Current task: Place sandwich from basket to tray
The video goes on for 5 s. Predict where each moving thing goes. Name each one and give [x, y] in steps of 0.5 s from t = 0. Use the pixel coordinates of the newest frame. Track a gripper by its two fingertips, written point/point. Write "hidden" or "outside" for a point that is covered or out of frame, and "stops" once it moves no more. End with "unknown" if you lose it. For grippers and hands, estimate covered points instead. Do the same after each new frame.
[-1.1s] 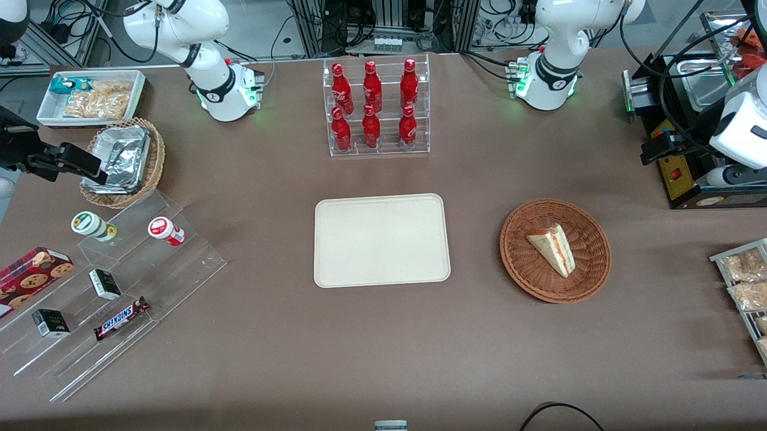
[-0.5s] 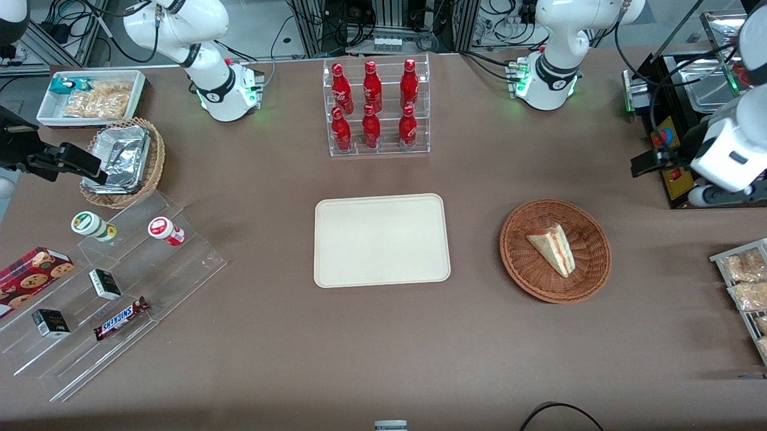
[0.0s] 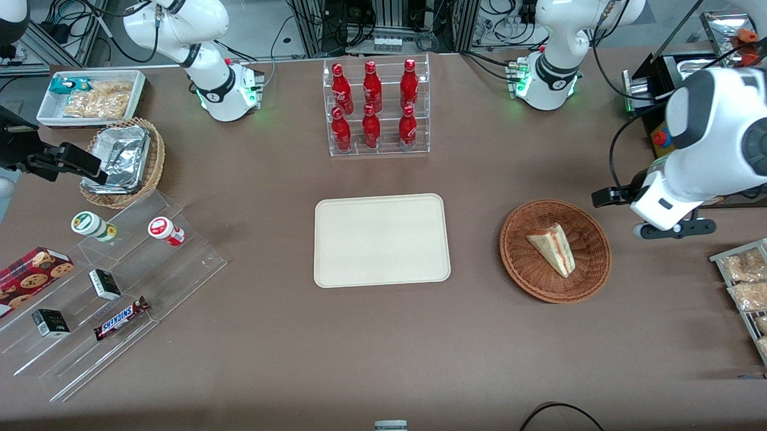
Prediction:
wrapped triangular sandwich: [552, 248] [552, 248] [552, 248] [552, 248] [552, 248] [552, 248] [552, 250] [550, 244] [510, 239] [457, 235] [422, 235]
gripper: [598, 203]/[639, 199] [575, 216]/[611, 211] [555, 230]/[584, 214] [554, 244]/[572, 219] [549, 248]/[566, 223] [546, 251]/[561, 227] [548, 247]/[555, 236] [547, 236]/[553, 231] [513, 223]/[520, 221] [459, 216]/[465, 215] [411, 218]/[416, 217]

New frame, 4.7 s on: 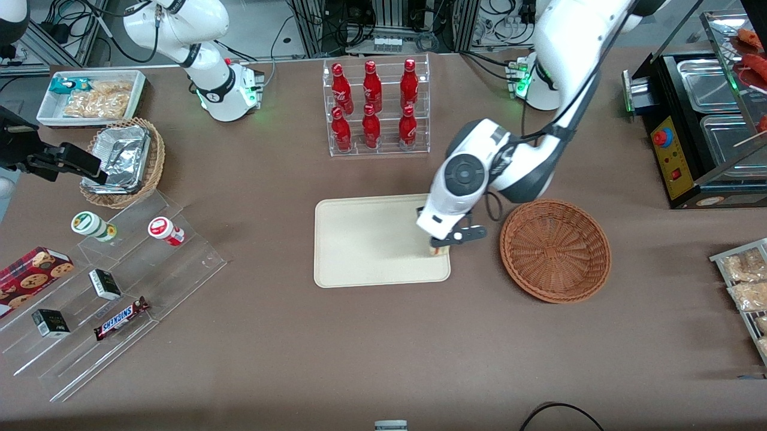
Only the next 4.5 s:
wrapped triangular sandwich: [439, 233] [414, 235] [389, 237] [383, 238] stops
gripper: [439, 216]/[444, 215] [404, 221]/[409, 219] [386, 223]/[391, 222] [379, 226]/[384, 224] [365, 232]/[392, 224] [386, 235]/[420, 225] [433, 243]/[468, 230] [483, 234]/[522, 223] [545, 210]/[587, 201] [599, 175]/[646, 169]

